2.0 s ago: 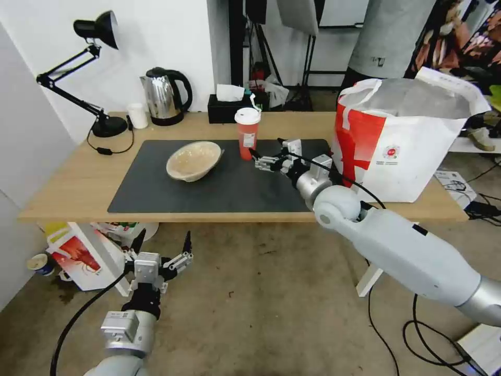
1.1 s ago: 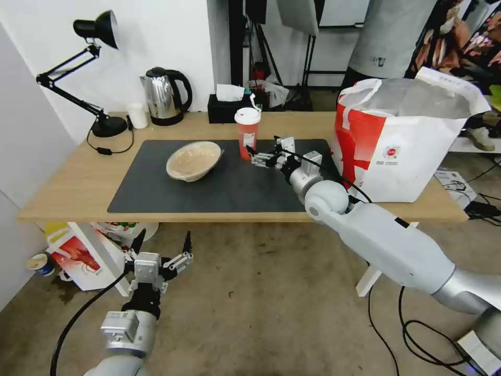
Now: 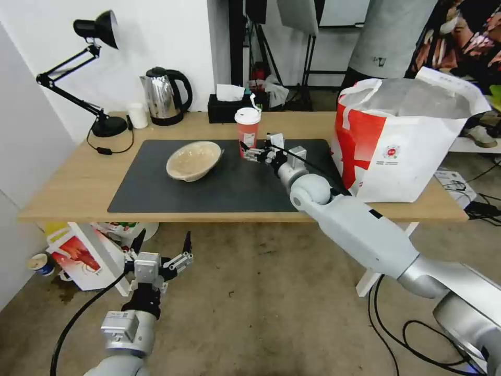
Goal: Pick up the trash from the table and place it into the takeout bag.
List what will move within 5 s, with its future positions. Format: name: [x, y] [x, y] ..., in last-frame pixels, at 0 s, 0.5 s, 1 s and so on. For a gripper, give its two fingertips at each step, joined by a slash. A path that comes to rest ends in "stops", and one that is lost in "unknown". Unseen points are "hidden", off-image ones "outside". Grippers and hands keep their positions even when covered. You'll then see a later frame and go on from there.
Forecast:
robot's right gripper: [267, 135]/[240, 143] [269, 133]/[243, 140] [269, 130]/[243, 137] [267, 131]/[242, 137] [265, 130]/[240, 137] [263, 127]/[238, 136] [262, 127]/[237, 136] [259, 127]/[235, 134] [250, 127]/[238, 132] [248, 129]/[244, 131] [252, 126]/[251, 127]

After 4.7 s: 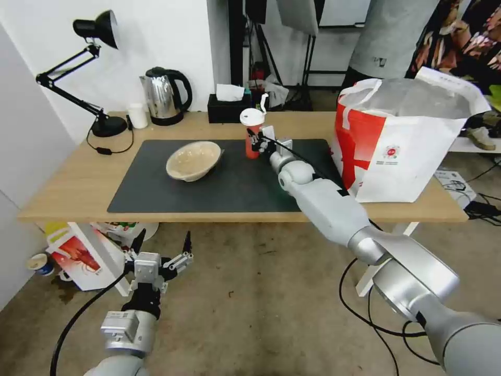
red drink cup with white lid: [253, 132] [255, 123] [251, 101] [267, 62] [304, 23] [358, 8] [398, 15] [415, 36] [413, 49] [410, 51] [406, 53]
robot's right gripper: [249, 129]/[248, 130] [253, 123]/[252, 123] [246, 101]/[245, 101] [250, 55]/[249, 55] [300, 10]/[299, 11] outside [397, 0]/[395, 1] [414, 33]/[412, 33] [405, 47]/[403, 48] [400, 44]/[396, 45] [420, 32]/[394, 41]

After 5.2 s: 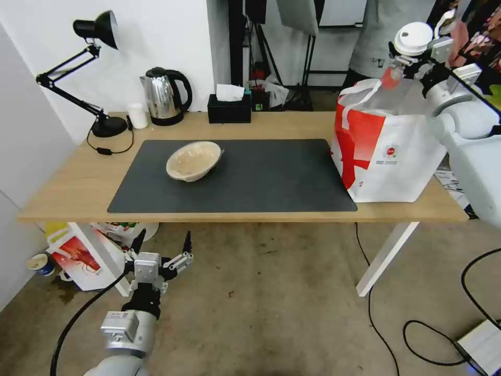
robot's right gripper: [426, 31]/[390, 43] [433, 27]/[389, 43] [465, 9]/[414, 28] [458, 22]/[406, 34] [446, 69]/[394, 72] [433, 120]/[382, 120] [404, 158]/[354, 158] [357, 203]/[314, 206] [351, 218]/[308, 221] [350, 231]/[308, 234] [351, 227]/[308, 230]

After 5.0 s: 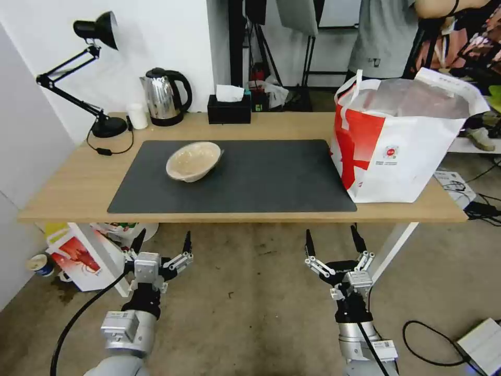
robot's left gripper: [146, 231]/[189, 233] [146, 231]/[189, 233] [146, 231]/[189, 233] [146, 231]/[189, 233] [146, 231]/[189, 233] [137, 232]/[179, 233] [110, 240]/[153, 236] [81, 255]/[127, 247] [76, 257]/[124, 248] [63, 200]/[124, 208] [99, 169]/[150, 186]

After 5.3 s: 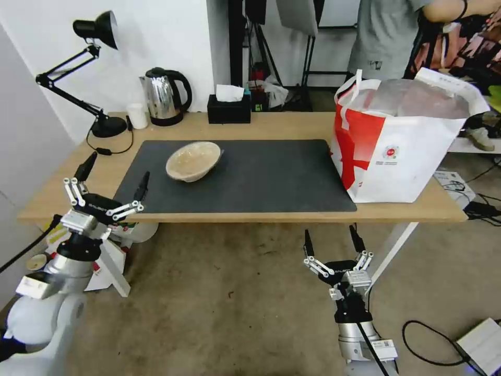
robot's left gripper: [97, 154]/[147, 174] [92, 144]/[142, 164] [97, 133]/[146, 156] [111, 132]/[153, 157] [108, 134]/[146, 164] [118, 133]/[150, 168] [116, 123]/[145, 161] [117, 117]/[142, 157] [127, 126]/[145, 164] [148, 133]/[159, 170] [157, 132]/[166, 168]

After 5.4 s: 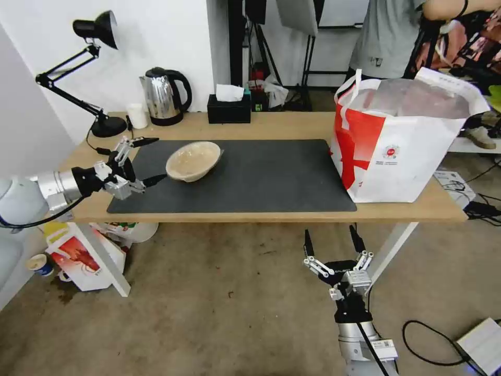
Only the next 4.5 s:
robot's left gripper: [157, 139]/[165, 174] [160, 144]/[164, 178] [163, 146]/[166, 179] [171, 149]/[173, 181] [182, 148]/[181, 180] [186, 149]/[183, 180] [183, 157]/[180, 187] [181, 158]/[177, 188] [173, 158]/[170, 188] [174, 155]/[171, 184]

